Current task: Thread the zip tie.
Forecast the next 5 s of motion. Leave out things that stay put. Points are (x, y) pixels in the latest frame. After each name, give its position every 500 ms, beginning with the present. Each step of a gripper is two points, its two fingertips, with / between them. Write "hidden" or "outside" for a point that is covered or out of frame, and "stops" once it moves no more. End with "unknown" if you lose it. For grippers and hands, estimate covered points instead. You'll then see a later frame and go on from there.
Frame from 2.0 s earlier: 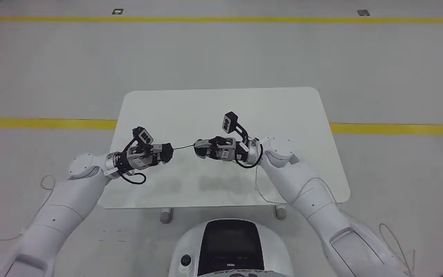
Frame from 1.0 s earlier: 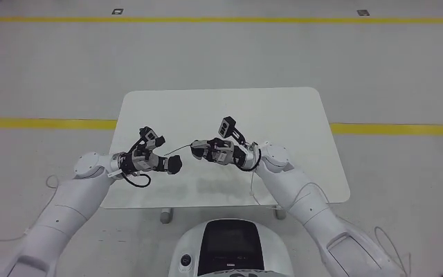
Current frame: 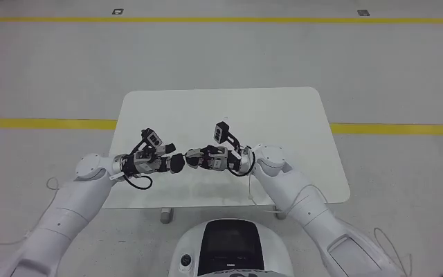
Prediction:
black zip tie: (172, 157) (171, 159) (171, 159) (171, 159) (171, 159) (168, 161) (168, 166) stops
robot's left gripper: (184, 164)/(171, 145) (183, 160)/(179, 154) (183, 160)/(179, 155) (181, 158)/(181, 158) (180, 158)/(180, 158) (176, 160)/(176, 160) (177, 164)/(177, 164) (179, 165)/(179, 165) (180, 165)/(180, 165) (180, 164)/(180, 164) (182, 165)/(180, 161)
robot's right gripper: (185, 154)/(185, 155) (186, 156)/(186, 157) (184, 159)/(184, 159) (183, 159)/(183, 160) (191, 143)/(190, 171) (195, 143)/(193, 173) (186, 156)/(186, 167) (185, 160)/(185, 166) stops

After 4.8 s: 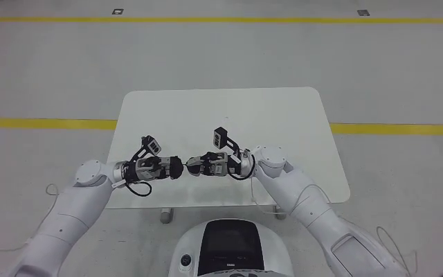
black zip tie: (172, 166) (172, 166) (172, 166) (172, 166) (169, 166) (167, 162) (161, 156) (158, 147) stops
robot's left gripper: (183, 168)/(178, 159) (182, 164)/(181, 162) (183, 163)/(182, 162) (183, 163)/(183, 162) (180, 163)/(180, 163) (180, 159)/(180, 159) (172, 151)/(172, 151) (169, 141)/(169, 141) stops
robot's right gripper: (186, 163)/(186, 164) (186, 163)/(186, 163) (185, 163)/(185, 164) (184, 163)/(184, 164) (195, 145)/(196, 169) (199, 142)/(198, 172) (199, 142)/(198, 172) (198, 142)/(198, 171) (197, 150)/(221, 158) (206, 151)/(234, 149) (215, 163)/(240, 147)

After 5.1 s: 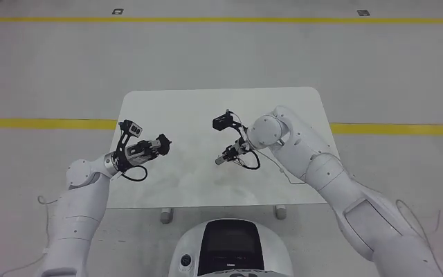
robot's right gripper: (215, 163)/(240, 147) (214, 166)/(238, 149) (217, 170)/(239, 148) (222, 171)/(243, 147) (223, 171)/(243, 146) (224, 168)/(243, 141) (233, 161)/(237, 155) (235, 162)/(236, 162) (233, 165)/(237, 159) (235, 163)/(235, 163) (234, 160)/(235, 160)

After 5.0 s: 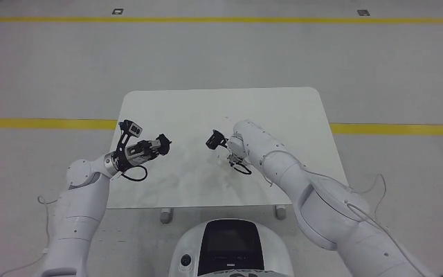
black zip tie: (158, 147) (158, 147) (158, 147) (158, 147) (159, 146) (167, 144) (174, 142) (183, 148) stops
black zip tie: (235, 161) (233, 159) (228, 148) (223, 138) (218, 129) (215, 126) (211, 123) (199, 129) stops
robot's left gripper: (169, 141)/(169, 141) (169, 141)/(169, 141) (169, 141)/(169, 141) (169, 141)/(169, 141) (169, 141)/(169, 141) (176, 140)/(176, 140) (184, 135)/(184, 135) (191, 140)/(191, 139) stops
robot's right gripper: (234, 160)/(235, 160) (232, 158)/(232, 158) (228, 152)/(228, 152) (222, 147)/(223, 147) (218, 127)/(219, 127) (215, 120)/(215, 120) (212, 119)/(212, 119) (200, 126)/(200, 125) (199, 125)/(199, 124) stops

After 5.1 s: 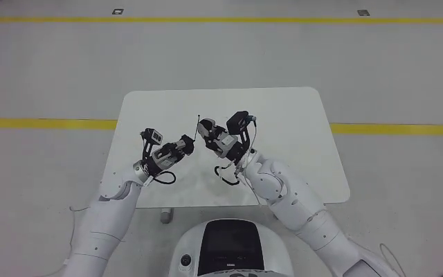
black zip tie: (183, 148) (183, 148) (183, 148) (183, 148) (183, 148) (183, 148) (183, 148) (183, 147) (183, 147) (175, 140) (170, 136)
black zip tie: (197, 127) (197, 128) (196, 128) (197, 129) (196, 130) (196, 132) (195, 135) (194, 138) (194, 139) (183, 127) (176, 120)
robot's left gripper: (192, 140)/(192, 139) (192, 140)/(192, 139) (192, 140)/(192, 139) (192, 140)/(192, 139) (192, 140)/(192, 139) (192, 140)/(192, 139) (192, 140)/(192, 139) (192, 140)/(192, 139) (192, 140)/(192, 139) (183, 132)/(183, 132) (178, 128)/(177, 128)
robot's right gripper: (197, 124)/(197, 124) (198, 125)/(198, 125) (196, 125)/(196, 125) (197, 125)/(197, 124) (196, 126)/(197, 126) (197, 129)/(198, 129) (194, 131)/(194, 131) (194, 134)/(194, 134) (191, 139)/(210, 122) (193, 152)/(222, 119) (194, 159)/(220, 123)

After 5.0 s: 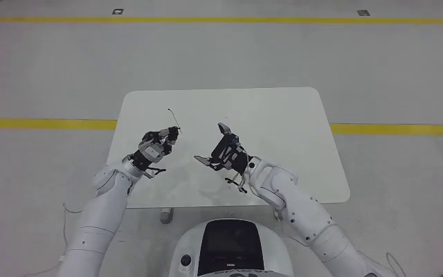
black zip tie: (176, 120) (174, 120) (177, 123) (178, 124) (178, 124) (179, 125) (182, 128) (184, 130) (186, 130) (189, 131) (192, 132)
robot's right gripper: (194, 159)/(220, 123) (191, 160)/(218, 124) (187, 153)/(212, 121) (186, 142)/(194, 131) (184, 138)/(188, 133) (186, 134)/(187, 134) (195, 132)/(195, 131) (197, 132)/(197, 132) (199, 132)/(199, 132) (201, 132)/(202, 132) (205, 134)/(205, 133)

